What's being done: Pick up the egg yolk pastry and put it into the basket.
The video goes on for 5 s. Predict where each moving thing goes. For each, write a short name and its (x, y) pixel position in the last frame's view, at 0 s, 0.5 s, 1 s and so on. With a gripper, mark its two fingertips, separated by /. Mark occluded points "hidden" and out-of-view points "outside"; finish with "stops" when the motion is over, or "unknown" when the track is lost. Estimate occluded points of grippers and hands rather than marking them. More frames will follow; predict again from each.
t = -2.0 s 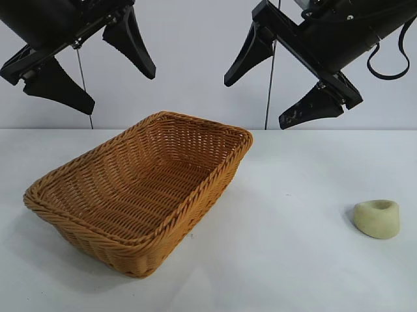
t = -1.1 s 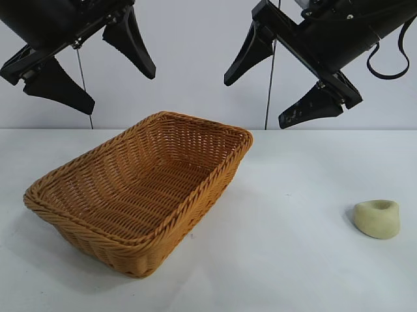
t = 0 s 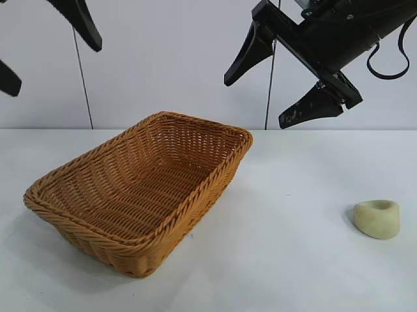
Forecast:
woven wicker basket: (141, 190) (141, 190) (141, 190) (141, 190) (141, 190) (164, 184) (185, 172) (195, 181) (197, 195) stops
left gripper: (16, 96)/(99, 51) (8, 178)/(97, 118) (26, 235)/(103, 179) (58, 279)/(121, 224) (74, 261)/(117, 222) (92, 235)/(102, 218) (86, 189)/(102, 186) (84, 174)/(103, 180) (87, 191)/(112, 193) (73, 205)/(127, 190) (60, 157)/(127, 143)

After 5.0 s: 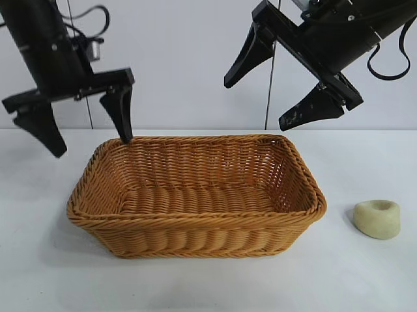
left gripper: (60, 157)/(127, 143) (48, 94)/(113, 89) (0, 88)/(35, 84) (0, 101)/(18, 97) outside outside outside outside outside outside outside
right gripper: (226, 86)/(281, 127) (226, 86)/(281, 127) (226, 86)/(281, 127) (226, 86)/(281, 127) (226, 86)/(281, 127) (226, 86)/(281, 127) (226, 86)/(281, 127) (262, 85)/(324, 106) (339, 100)/(407, 110) (340, 163)/(410, 174) (337, 207)/(405, 215)

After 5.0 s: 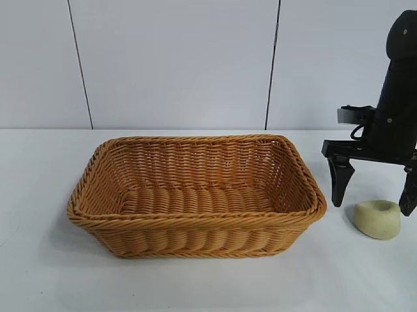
pale yellow egg yolk pastry: (377, 219) (376, 218) (379, 179) (362, 92) (250, 97) (192, 169) (194, 195) stops
right gripper: (337, 207)/(405, 215) (353, 216)/(395, 219) (360, 180)/(393, 172) (344, 93)/(377, 83) (233, 98)/(266, 87) (176, 172)/(205, 161) (159, 177)/(217, 173) (182, 105)/(242, 105) (275, 91)/(332, 95) (331, 109)/(392, 111) (356, 135)/(416, 136)

